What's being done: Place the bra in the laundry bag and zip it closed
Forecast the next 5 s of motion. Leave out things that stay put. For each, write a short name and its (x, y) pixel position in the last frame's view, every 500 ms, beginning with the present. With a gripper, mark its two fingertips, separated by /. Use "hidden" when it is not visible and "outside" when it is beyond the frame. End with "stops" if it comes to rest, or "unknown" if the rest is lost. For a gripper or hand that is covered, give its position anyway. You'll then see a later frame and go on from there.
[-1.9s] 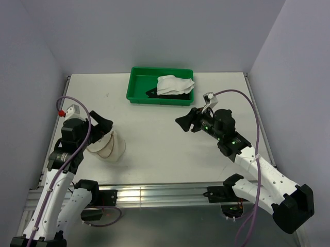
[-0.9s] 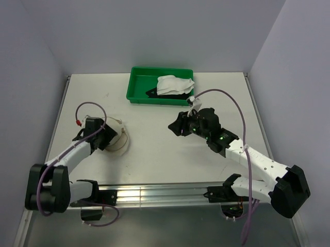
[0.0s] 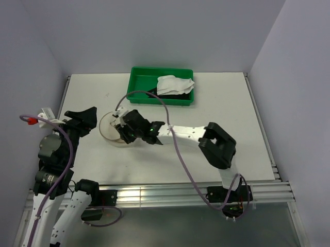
white mesh laundry bag: (117, 129) (118, 129) (119, 129) (121, 129) (134, 135) (136, 138) stops
white bra: (174, 85) (174, 85) (174, 85) (174, 85) (174, 85) (174, 85) (174, 85) (174, 85) (174, 84) (182, 83) (205, 122)
robot's left gripper: (84, 114)/(95, 107) (83, 116)/(95, 110) (87, 122)/(100, 116) (90, 128)/(102, 122) (100, 138)/(110, 132) (110, 140)/(119, 134) (111, 130)/(120, 126) (113, 129)/(123, 125) (115, 129)/(124, 125) (125, 130)/(134, 127) (155, 124)/(167, 125)
robot's right gripper: (121, 138)/(125, 134) (108, 140)/(112, 134) (111, 139)/(111, 139) (117, 117)/(117, 117) (154, 118)/(154, 118) (177, 115)/(186, 119) (174, 87)/(181, 89) (172, 88)/(183, 91) (181, 84)/(183, 85) (186, 81)/(186, 81) (202, 103)/(213, 108)

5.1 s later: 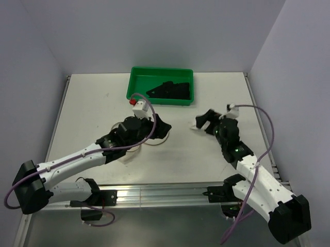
white bra: (209, 129) (210, 134) (210, 134) (210, 134) (202, 120) (198, 130) (198, 131) (199, 131) (194, 121) (194, 114) (190, 111)
robot's left gripper: (158, 124)/(170, 126) (188, 134)/(198, 142) (201, 133)/(210, 143) (201, 134)/(201, 134) (190, 98)/(191, 98) (168, 117)/(179, 115) (178, 124)/(187, 124) (187, 135)/(195, 138) (194, 118)/(194, 118) (204, 86)/(204, 86) (197, 85)/(197, 85)
robot's right gripper: (197, 116)/(211, 121) (221, 122)/(221, 122) (244, 124)/(244, 124) (233, 128)/(234, 128) (224, 126)/(228, 129) (202, 123)/(215, 128) (204, 127)/(214, 133) (207, 132)/(217, 139) (208, 129)/(218, 135) (203, 107)/(217, 106) (187, 121)/(191, 108)

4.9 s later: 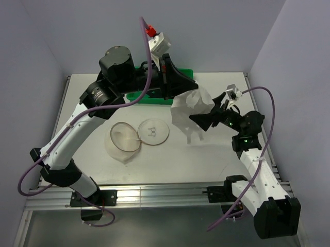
white bra: (191, 110) (182, 119) (180, 115) (181, 141) (177, 145) (173, 148) (169, 142) (168, 134) (167, 147) (166, 147) (158, 121)
robot's left gripper: (198, 85)/(198, 85) (186, 76)/(186, 76) (183, 72)/(183, 72) (165, 100)/(178, 103) (148, 109)/(154, 125) (159, 124)/(160, 142) (159, 134)/(159, 134) (159, 130)/(159, 130) (163, 136)/(163, 136) (163, 135)/(163, 136) (125, 107)/(139, 107)
robot's right gripper: (190, 116)/(196, 104) (181, 143)/(180, 131) (179, 139)/(179, 139) (184, 140)/(184, 140) (178, 139)/(178, 139) (175, 147)/(175, 147) (172, 144)/(172, 144) (184, 147)/(189, 128) (167, 139)/(169, 119) (167, 150)/(166, 143) (159, 123)/(159, 122)

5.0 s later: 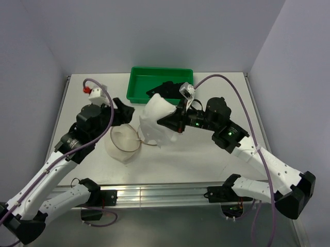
white mesh laundry bag: (136, 138) (136, 138) (135, 137) (134, 139) (142, 130) (144, 122) (156, 136) (156, 136) (156, 134) (152, 123) (135, 127)
white bra: (158, 119) (142, 110) (133, 125) (129, 135) (131, 121) (137, 121) (145, 135) (144, 134) (144, 134) (143, 131) (124, 133)
robot's left gripper: (120, 110)/(133, 109) (106, 142)/(115, 137) (114, 134)/(114, 134) (121, 124)/(121, 124) (128, 127)/(128, 127) (139, 132)/(139, 132) (134, 134)/(134, 134) (131, 134)/(131, 134) (132, 135)/(132, 135) (130, 124)/(130, 124) (108, 131)/(118, 124)
robot's right gripper: (158, 121)/(158, 120) (140, 109)/(141, 109) (129, 121)/(129, 120) (120, 139)/(120, 139) (129, 122)/(129, 121) (135, 116)/(136, 116) (138, 125)/(154, 124) (175, 129)/(183, 130) (185, 136)/(187, 136) (177, 105)/(177, 105) (164, 116)/(164, 116)

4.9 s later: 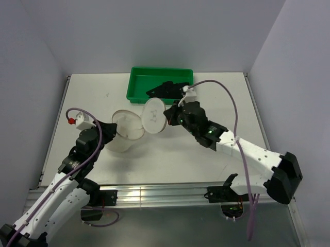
white mesh laundry bag: (137, 126) (124, 134) stops
white bra: (125, 133) (116, 138) stops
black bra: (171, 91) (171, 91) (171, 91) (171, 91) (172, 90) (173, 89) (187, 75) (200, 107) (198, 147) (197, 142) (197, 140)
robot's left gripper: (112, 126)/(115, 123) (99, 120)/(110, 112) (145, 95)/(151, 93) (171, 83)/(182, 83) (176, 87)/(180, 87) (177, 87)/(177, 87) (186, 59)/(186, 59) (201, 109)/(201, 109) (185, 107)/(196, 111) (167, 126)/(177, 128) (169, 139)/(177, 143)
robot's right gripper: (165, 112)/(165, 112) (166, 110)/(177, 110) (196, 125)/(196, 125) (197, 133)/(198, 133) (194, 135)/(195, 135) (196, 133)/(197, 133) (198, 131)/(199, 131) (219, 124)/(221, 125) (202, 129)/(208, 130) (194, 148)/(204, 150) (200, 153)/(212, 159)

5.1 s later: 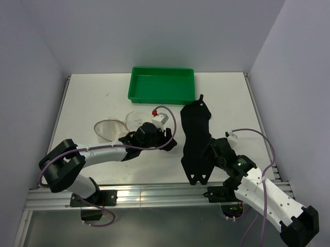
black bra: (197, 140) (196, 140) (196, 140) (196, 140) (194, 138) (193, 135) (197, 131) (195, 134) (189, 134) (190, 131) (189, 128)
robot's left gripper: (168, 140)/(176, 143) (165, 141)/(173, 144) (162, 135)/(172, 140) (162, 132)/(172, 137) (159, 133)/(169, 139) (157, 132)/(167, 138) (157, 132)/(168, 138) (155, 128)/(168, 137) (167, 140)/(176, 156) (174, 139)/(185, 153) (182, 134)/(193, 149)
robot's right gripper: (201, 153)/(213, 160) (204, 158)/(207, 160) (205, 144)/(205, 144) (202, 146)/(215, 150) (202, 151)/(208, 155) (205, 148)/(205, 148) (206, 135)/(206, 135) (202, 122)/(202, 122) (200, 114)/(200, 114) (200, 109)/(200, 109) (201, 105)/(201, 105)

